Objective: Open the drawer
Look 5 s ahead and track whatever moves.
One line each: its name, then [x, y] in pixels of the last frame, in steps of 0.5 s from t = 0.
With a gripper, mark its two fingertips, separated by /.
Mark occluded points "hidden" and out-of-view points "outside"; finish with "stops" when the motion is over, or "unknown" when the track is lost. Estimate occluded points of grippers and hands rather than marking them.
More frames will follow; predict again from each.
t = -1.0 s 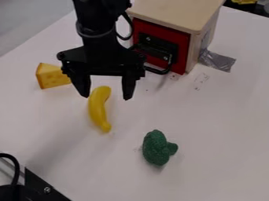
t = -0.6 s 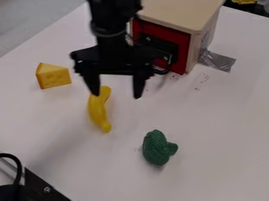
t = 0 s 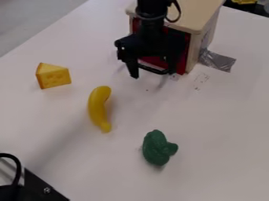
red drawer with black handle: [159, 46] [159, 46] [159, 46] [158, 47] [157, 48] [156, 50] [153, 54] [153, 54] [151, 57] [150, 58] [150, 59]
black robot gripper: [136, 78]/[172, 74] [124, 73]/[155, 57] [123, 77]/[147, 59] [125, 80]/[143, 66] [128, 81]/[139, 71] [127, 84]/[134, 78] [121, 92]/[128, 85] [120, 93]/[127, 87] [118, 97]/[125, 90] [117, 99]/[123, 93] [114, 105]/[126, 96]

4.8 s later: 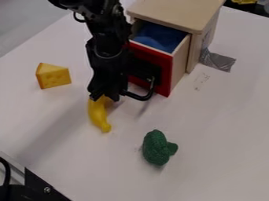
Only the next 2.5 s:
black robot gripper: [116, 101]/[123, 94] [113, 105]/[132, 95] [118, 88]/[146, 83] [119, 75]/[154, 75] [101, 80]/[137, 85] [82, 85]/[120, 95]

